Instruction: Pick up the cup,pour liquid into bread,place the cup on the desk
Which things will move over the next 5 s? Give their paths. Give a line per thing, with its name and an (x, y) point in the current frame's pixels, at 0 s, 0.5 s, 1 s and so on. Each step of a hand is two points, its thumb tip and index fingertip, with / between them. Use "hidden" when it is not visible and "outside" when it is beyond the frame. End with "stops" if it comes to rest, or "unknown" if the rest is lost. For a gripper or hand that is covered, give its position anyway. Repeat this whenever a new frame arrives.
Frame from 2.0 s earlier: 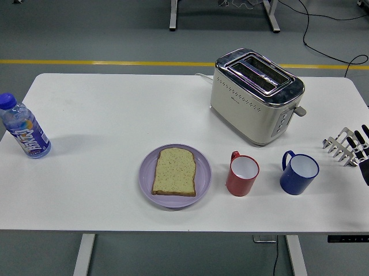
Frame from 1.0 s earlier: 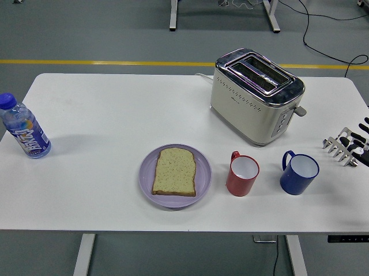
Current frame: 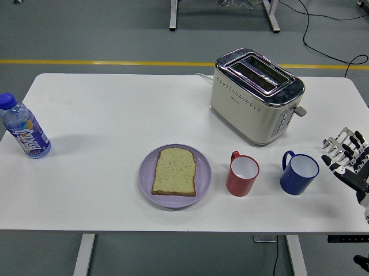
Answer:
five-fingered robot hand: (323, 156)/(343, 145) (306, 168)/(331, 149) (299, 173)/(326, 147) (292, 176)/(319, 149) (289, 177)/(316, 150) (286, 177)/(312, 151) (284, 176)/(310, 150) (282, 175)/(309, 149) (281, 174)/(308, 149) (281, 174)/(306, 150) (282, 175)/(303, 152)

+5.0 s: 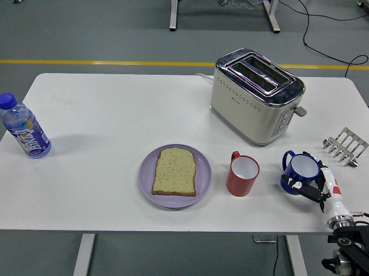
blue mug: (299, 174) (299, 173) (300, 172) (302, 172) (303, 172) (306, 171) (310, 168) (319, 157) (322, 145) (314, 138) (300, 134)
five-fingered robot hand: (282, 175)/(303, 152) (283, 175)/(301, 154) (283, 174)/(301, 152) (285, 172)/(302, 152) (287, 171)/(304, 152) (289, 170)/(307, 151) (293, 167)/(312, 149) (302, 156)/(324, 138) (304, 145)/(329, 126) (295, 139)/(320, 117) (281, 136)/(306, 112)

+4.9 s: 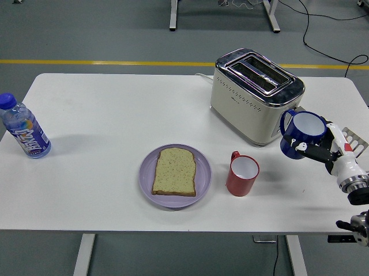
blue mug: (303, 135) (288, 130) (263, 124) (242, 116) (226, 109) (214, 105) (197, 102) (193, 107) (190, 111) (188, 113) (184, 113)
five-fingered robot hand: (284, 136)/(309, 113) (270, 133)/(295, 108) (246, 129)/(268, 102) (225, 123)/(246, 94) (210, 117)/(230, 87) (199, 116)/(217, 83) (184, 118)/(196, 83) (184, 125)/(183, 91) (185, 128)/(176, 96) (188, 129)/(171, 100) (189, 126)/(166, 99)

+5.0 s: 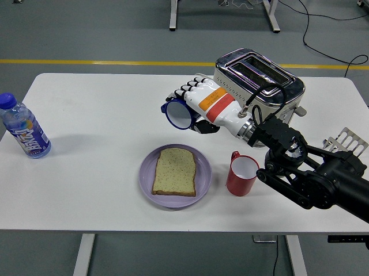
blue mug: (184, 113) (185, 112) (184, 120) (186, 118) (189, 112) (191, 95) (197, 87) (220, 84) (247, 91) (278, 99) (307, 112)
five-fingered robot hand: (189, 126)/(166, 99) (191, 126)/(167, 99) (192, 133)/(166, 109) (194, 132)/(168, 107) (195, 126)/(172, 99) (190, 113)/(173, 78) (186, 105)/(180, 68) (205, 101)/(214, 62) (231, 102)/(249, 66) (259, 105)/(284, 75) (287, 114)/(317, 90)

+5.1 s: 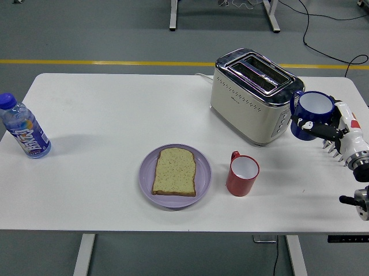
blue mug: (312, 115) (326, 131) (327, 142) (318, 151) (308, 156) (302, 163) (299, 166) (297, 166) (295, 167) stops
five-fingered robot hand: (292, 117)/(322, 94) (306, 131)/(337, 114) (308, 141)/(337, 125) (299, 149)/(328, 133) (289, 156)/(317, 139) (284, 164)/(308, 145) (281, 167)/(305, 147) (279, 167)/(302, 148) (278, 168)/(301, 148) stops

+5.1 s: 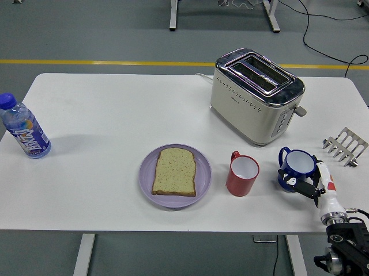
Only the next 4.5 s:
robot's right hand: (285, 165) (284, 167) (283, 169) (281, 170) (280, 171) (281, 169) (283, 169) (284, 168) (286, 167) (288, 164)

